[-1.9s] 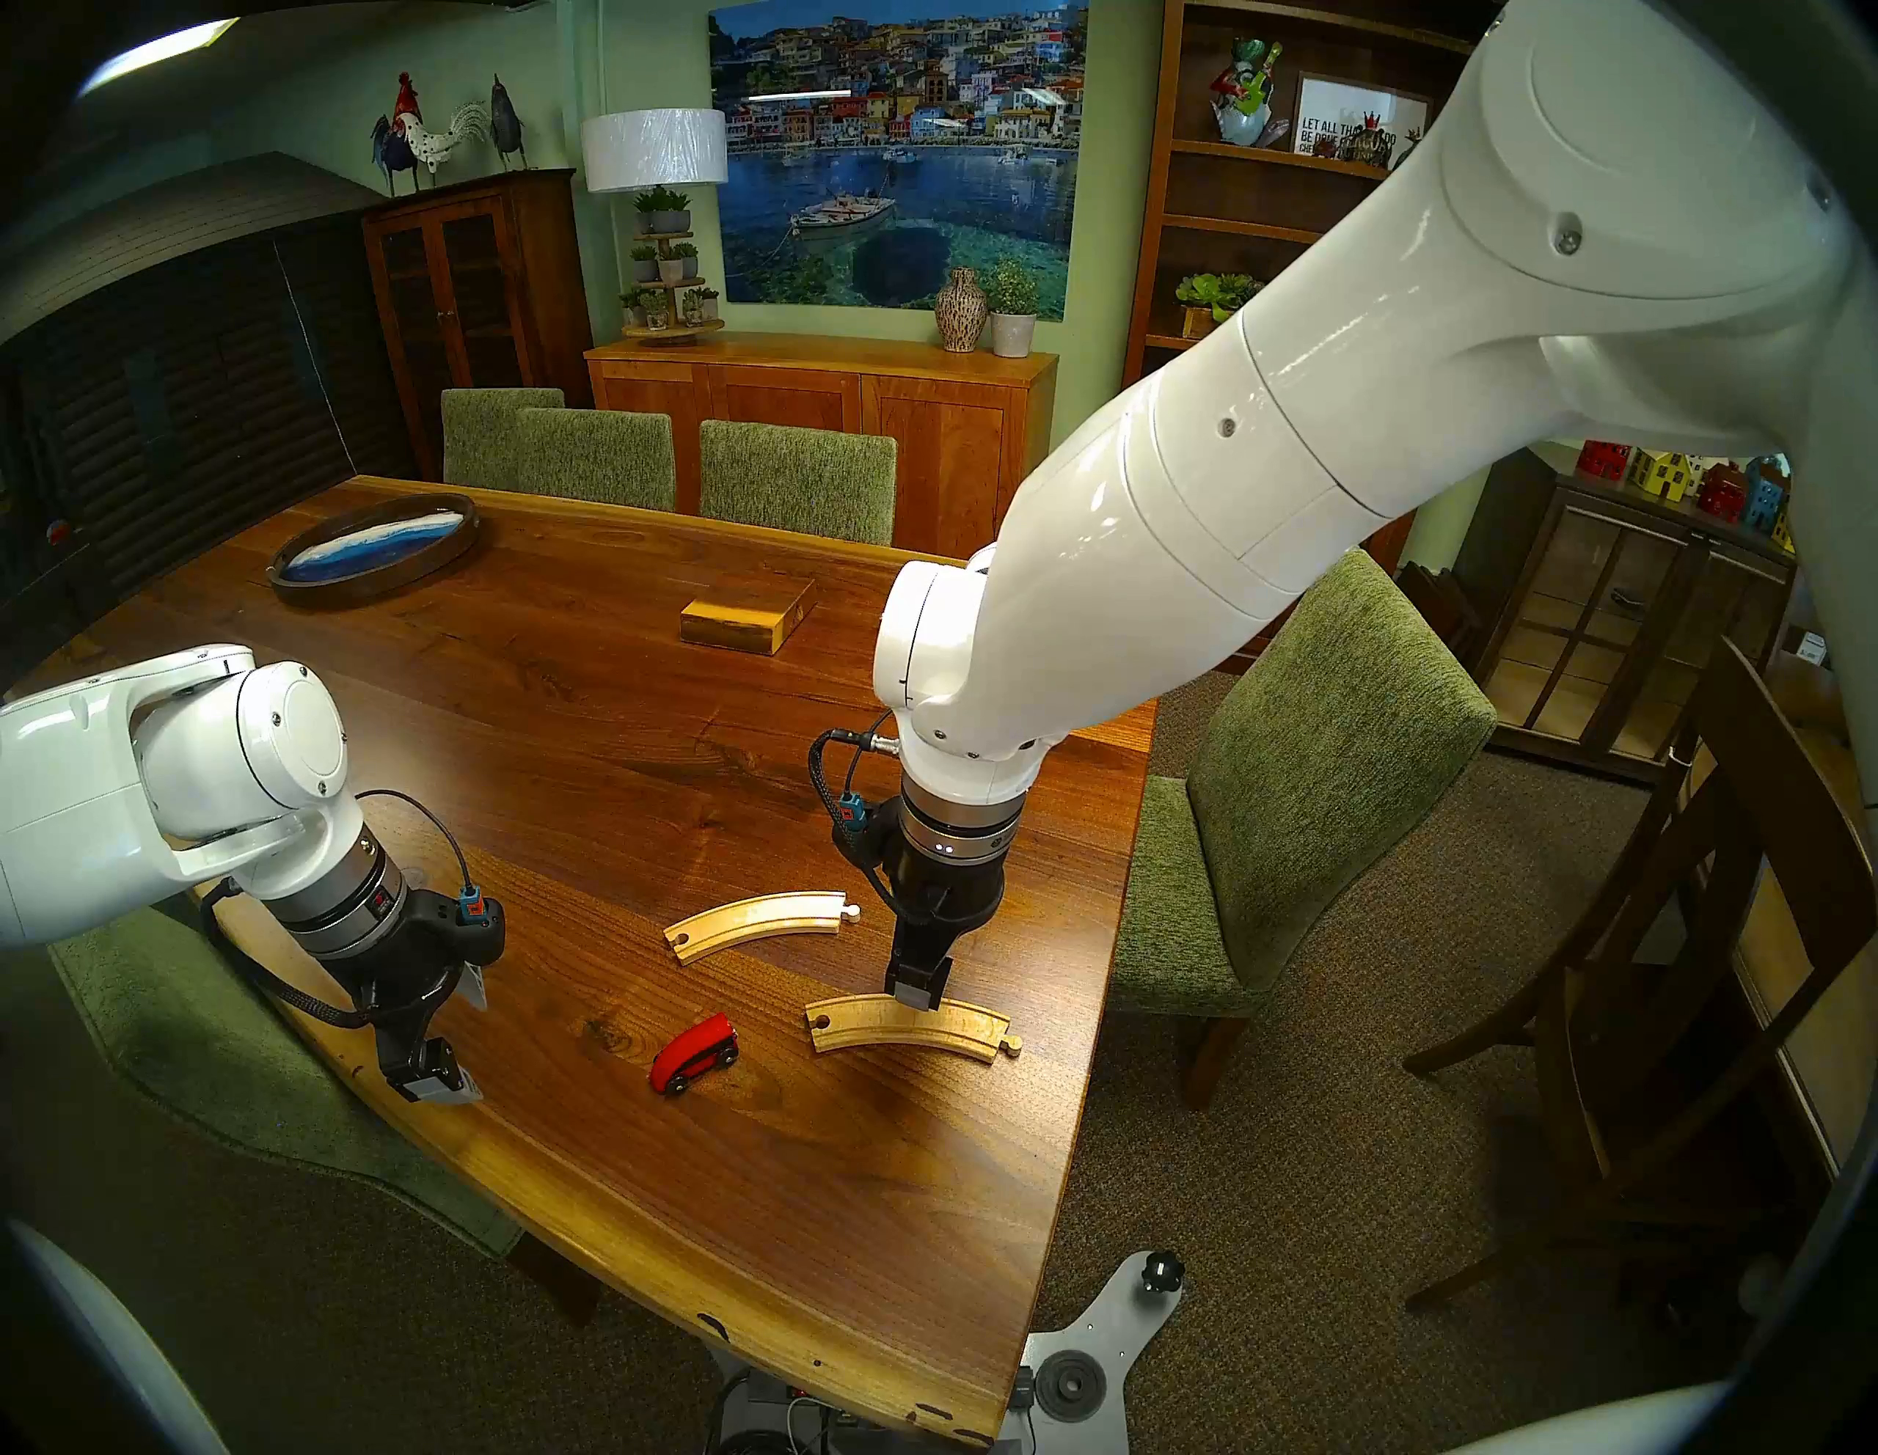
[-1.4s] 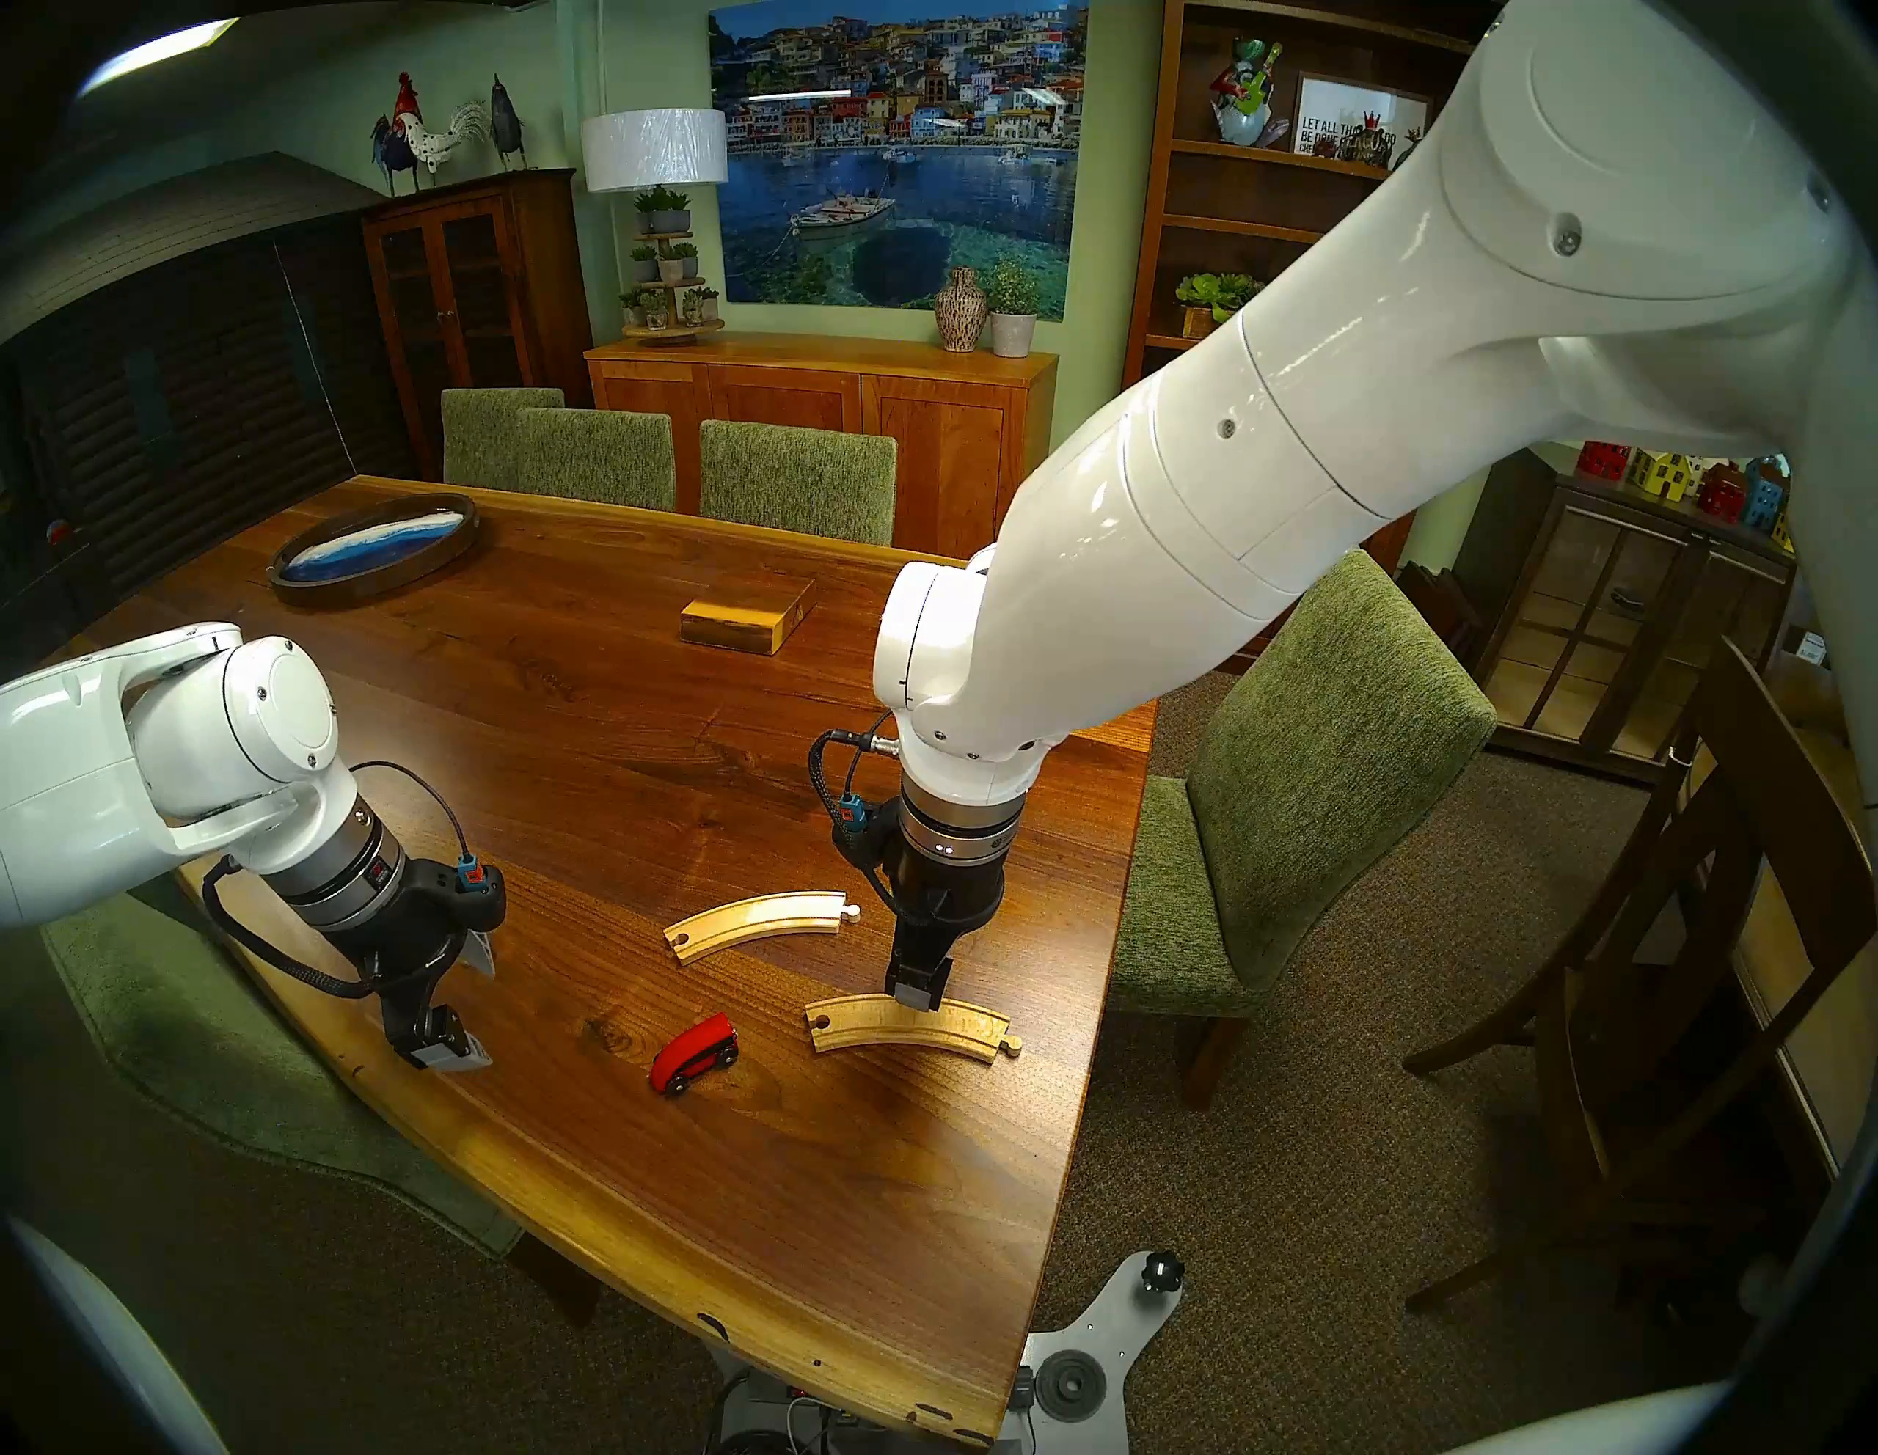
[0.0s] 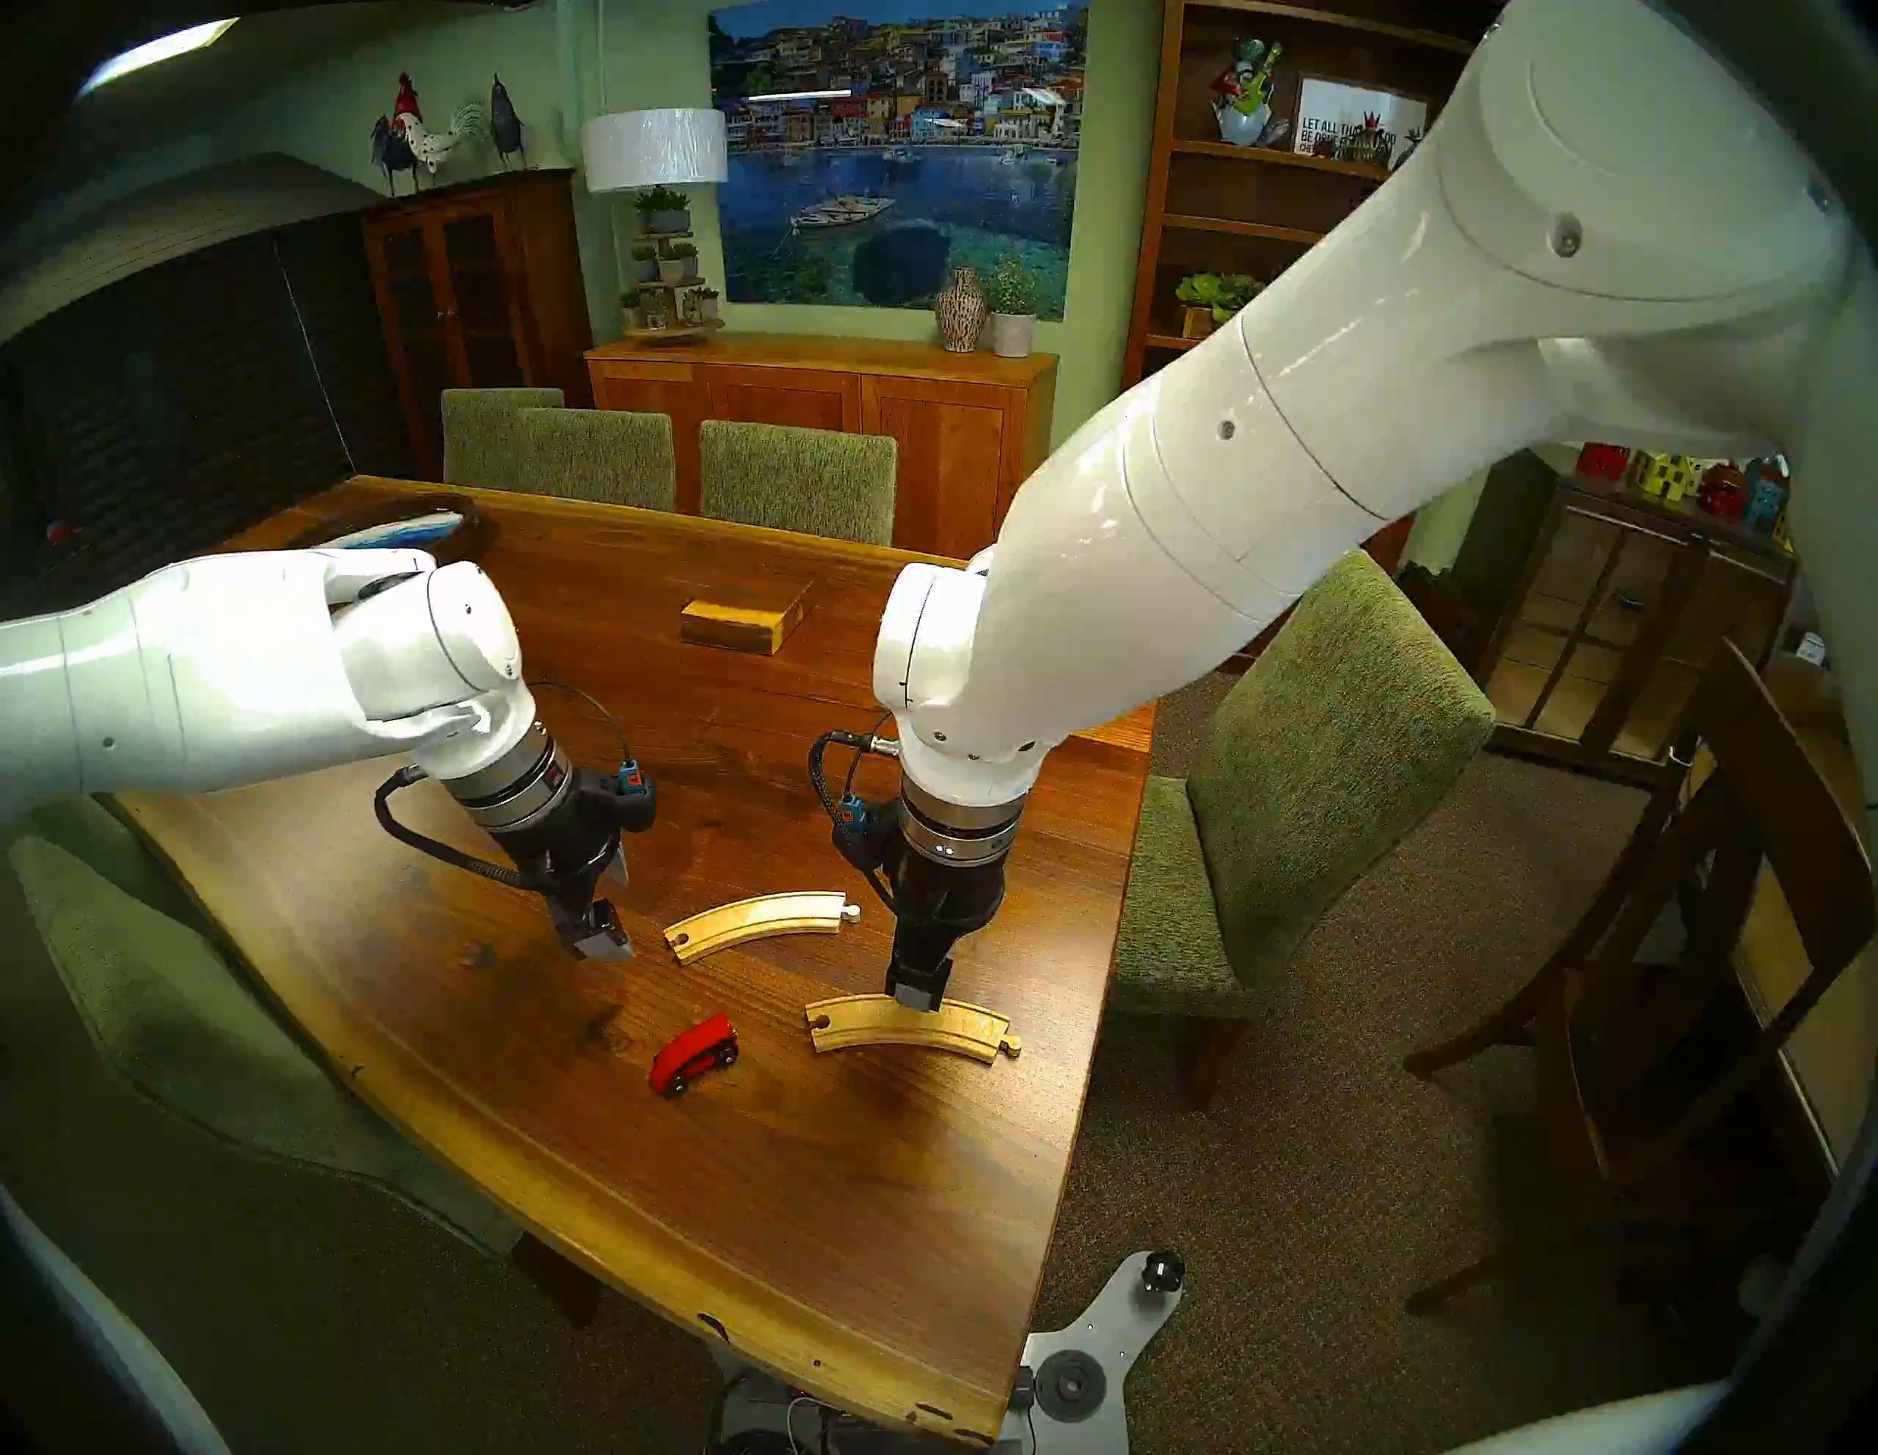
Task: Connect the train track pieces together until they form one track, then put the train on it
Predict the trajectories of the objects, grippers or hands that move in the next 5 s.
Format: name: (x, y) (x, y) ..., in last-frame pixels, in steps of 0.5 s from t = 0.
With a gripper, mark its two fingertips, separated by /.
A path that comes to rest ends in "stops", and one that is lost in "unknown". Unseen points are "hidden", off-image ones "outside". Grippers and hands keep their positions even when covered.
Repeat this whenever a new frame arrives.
robot's left gripper: (610, 858)/(615, 930) (662, 834)/(668, 902) (687, 854)/(697, 922) (690, 863)/(701, 931) (694, 876)/(701, 922) (696, 882)/(701, 911) stops
robot's right gripper: (953, 891)/(924, 976) (953, 892)/(924, 976) (953, 892)/(924, 976) (953, 892)/(924, 976) (953, 892)/(924, 976) (953, 892)/(924, 976) (953, 892)/(925, 976) (953, 892)/(925, 976) (962, 906)/(934, 992) (995, 937)/(965, 1027) (1006, 927)/(970, 1013)

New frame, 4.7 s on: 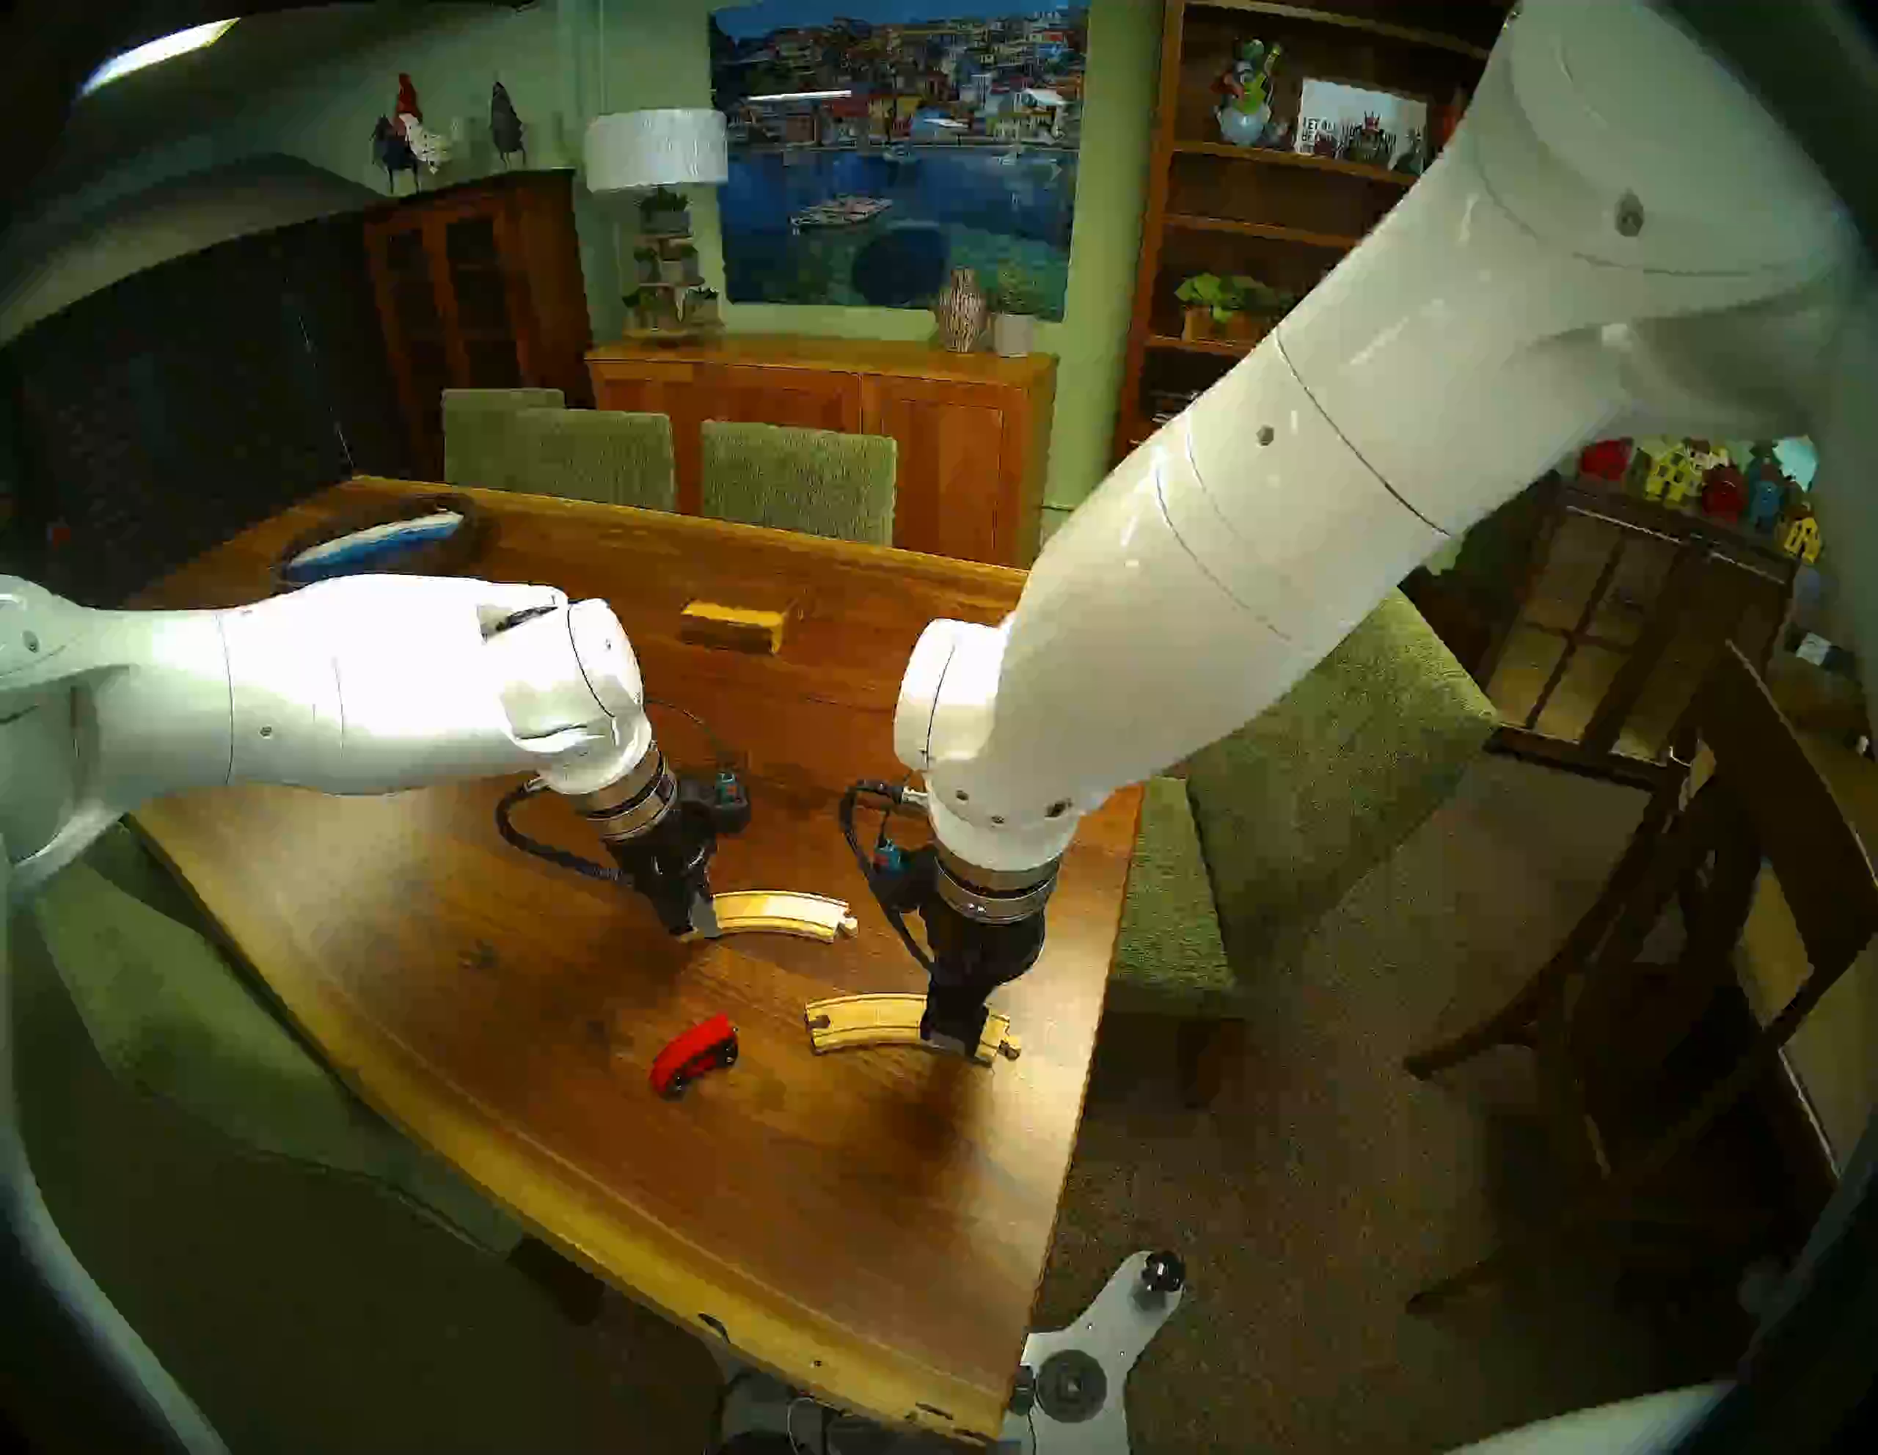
curved wooden track piece: (913, 1024) (913, 1024) (913, 1024) (913, 1024) (911, 1021) (910, 1018) (913, 1018) (916, 1018) (920, 996) (925, 974) (927, 963)
robot's right gripper: (996, 927)/(962, 1017) (1011, 943)/(973, 1026) (986, 962)/(953, 1045) (983, 970)/(952, 1052) (983, 966)/(953, 1048) (966, 973)/(948, 1015) (963, 988)/(955, 1009) (971, 993)/(963, 1012) (976, 969)/(964, 987) (973, 951)/(961, 967) (975, 948)/(962, 962)

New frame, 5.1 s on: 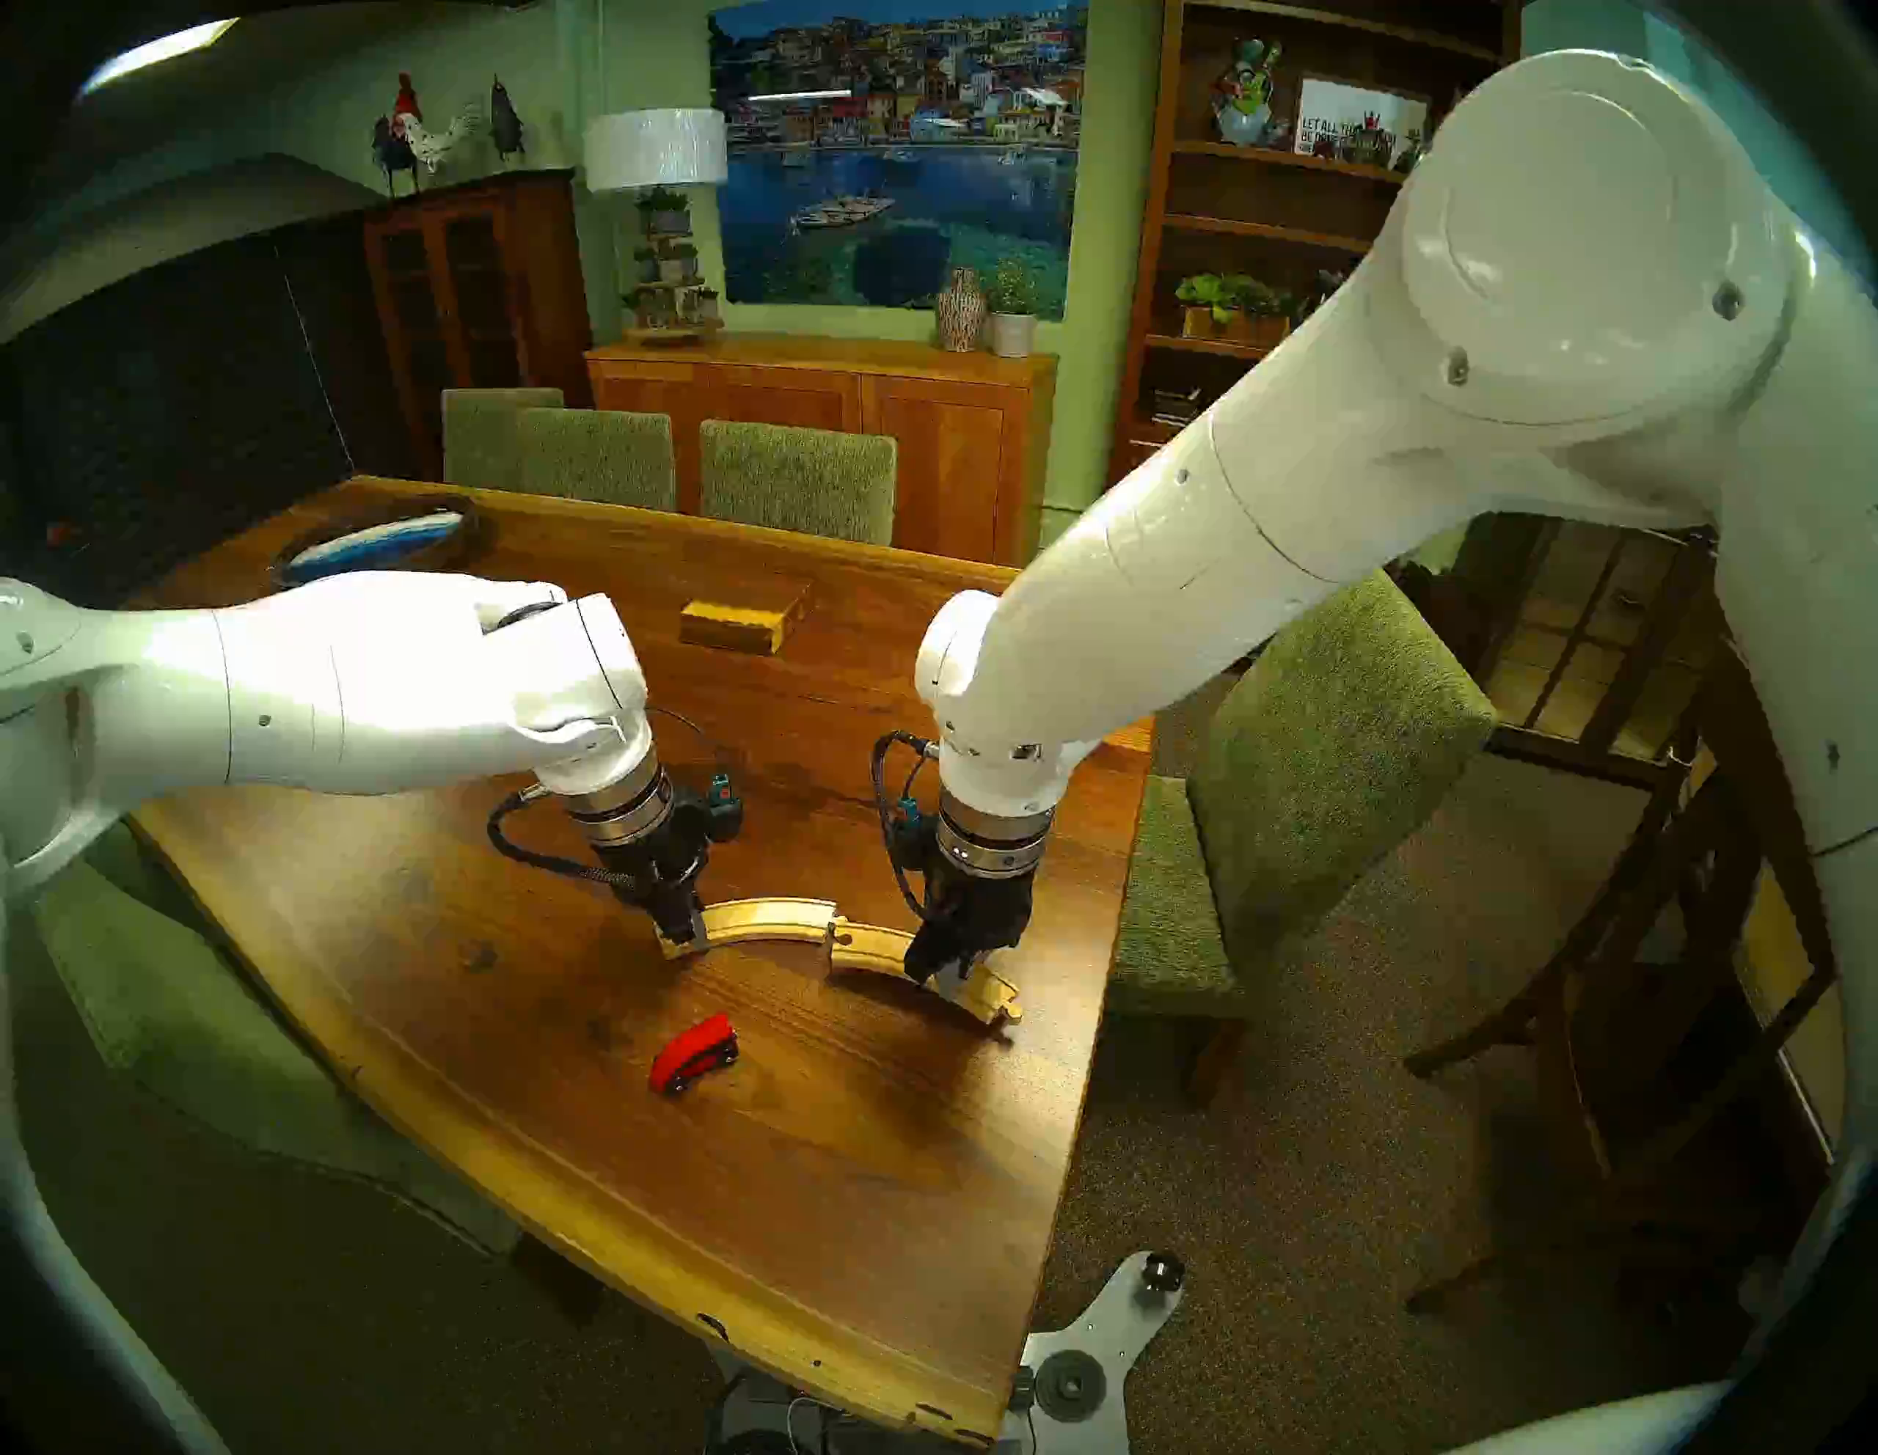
robot's right gripper: (975, 947)/(962, 962) (976, 942)/(962, 956) (973, 928)/(959, 942) (960, 922)/(944, 934) (962, 930)/(945, 941) (954, 931)/(937, 942) (955, 936)/(939, 948) (956, 932)/(940, 944) (950, 930)/(934, 942) (949, 937)/(933, 950) (971, 922)/(905, 973)

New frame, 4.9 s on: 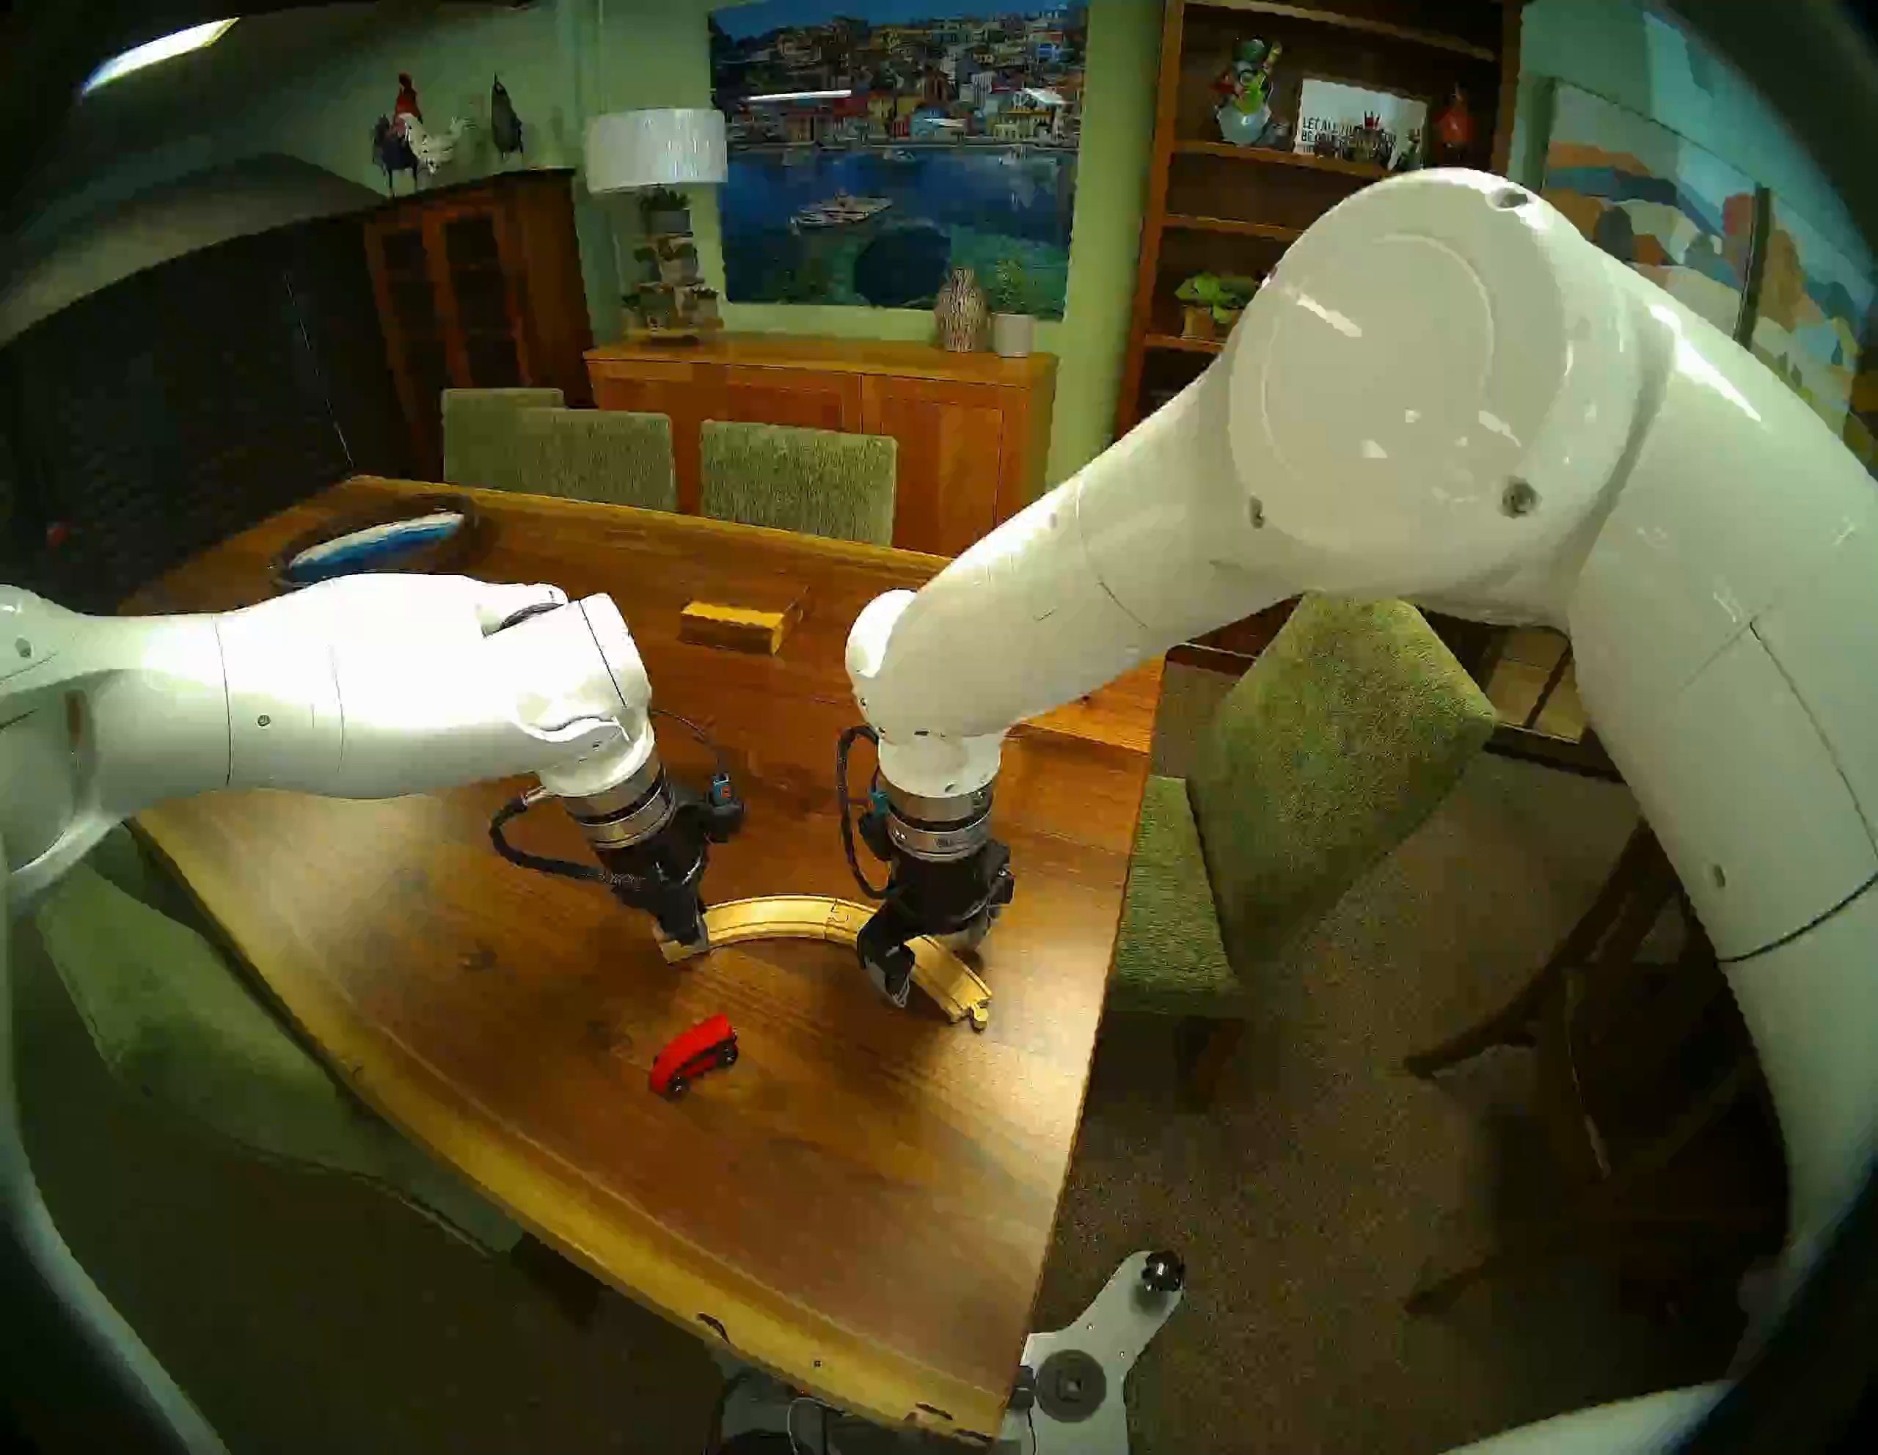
robot's left gripper: (684, 906)/(688, 917) (684, 906)/(688, 917) (684, 906)/(688, 917) (684, 906)/(688, 917) (672, 896)/(695, 950) (659, 895)/(681, 946) (617, 865)/(642, 927) (576, 859)/(596, 924) (561, 854)/(580, 917) stops
robot's right gripper: (971, 921)/(904, 973) (982, 929)/(917, 986) (977, 909)/(915, 974) (977, 891)/(916, 958) (976, 876)/(914, 943) (977, 875)/(916, 942) (977, 874)/(916, 941) (977, 874)/(916, 941) (978, 874)/(916, 941) (951, 891)/(893, 966) (881, 880)/(827, 961)

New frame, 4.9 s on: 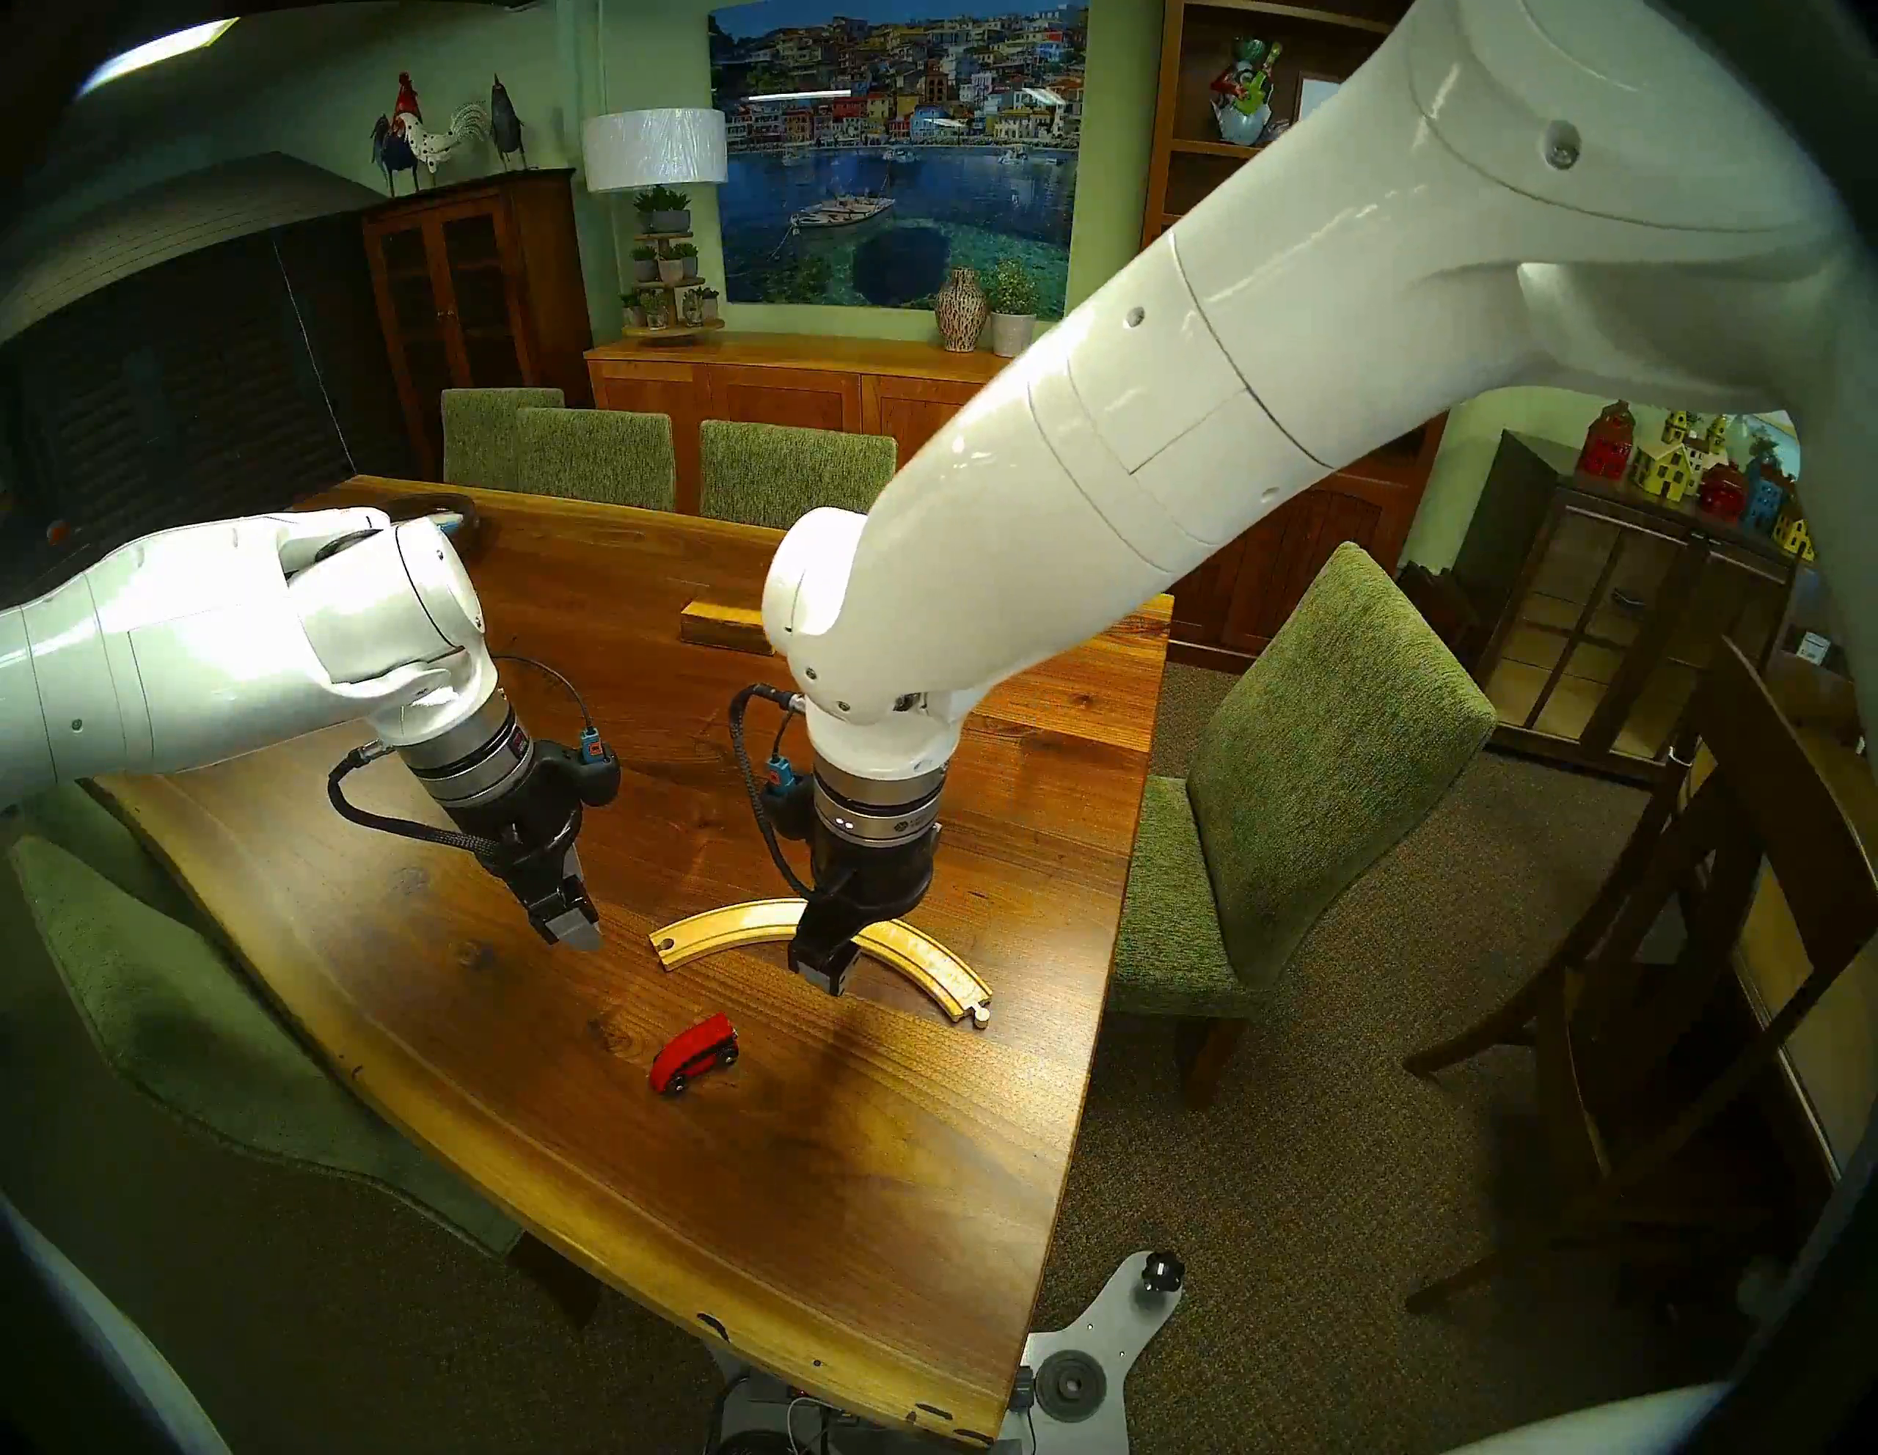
robot's right gripper: (893, 881)/(838, 961) (826, 897)/(779, 985) (780, 922)/(747, 1018) (736, 937)/(713, 1033) (738, 924)/(718, 1016) (722, 939)/(704, 1030) (713, 952)/(699, 1046) (707, 970)/(694, 1065) (708, 987)/(695, 1083) (708, 999)/(699, 1071) (702, 1041)/(701, 1050)

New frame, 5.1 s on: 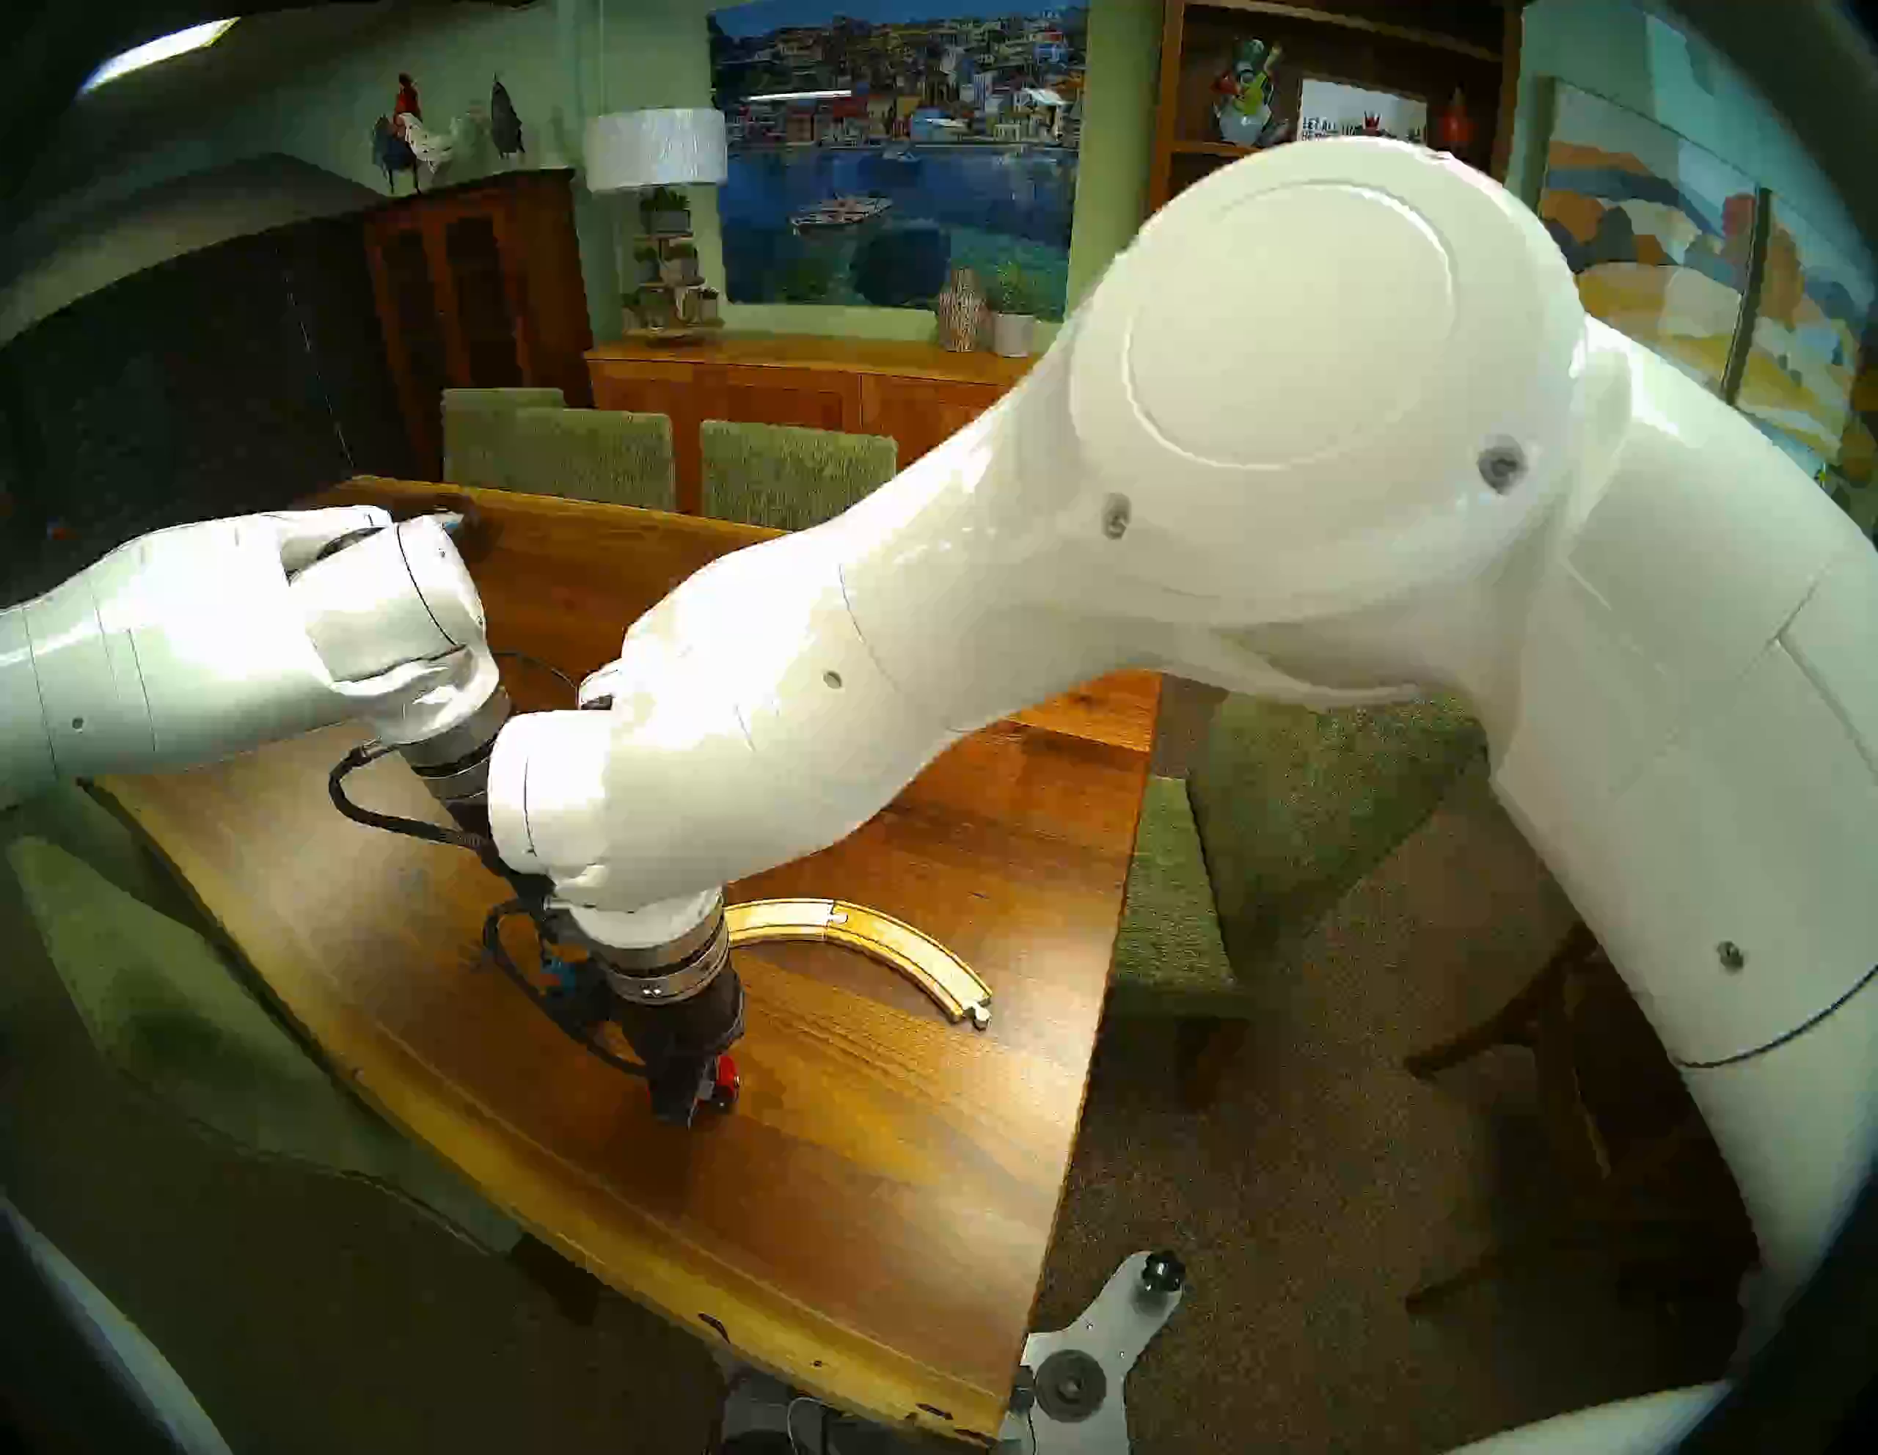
red toy train: (693, 1079) (737, 1070) (810, 1024) (867, 980) (892, 948) (909, 942) stops
robot's right gripper: (701, 1051)/(700, 1061) (737, 1041)/(736, 1049) (812, 997)/(810, 1004) (887, 959)/(884, 966) (903, 921)/(898, 926) (919, 919)/(914, 924) stops

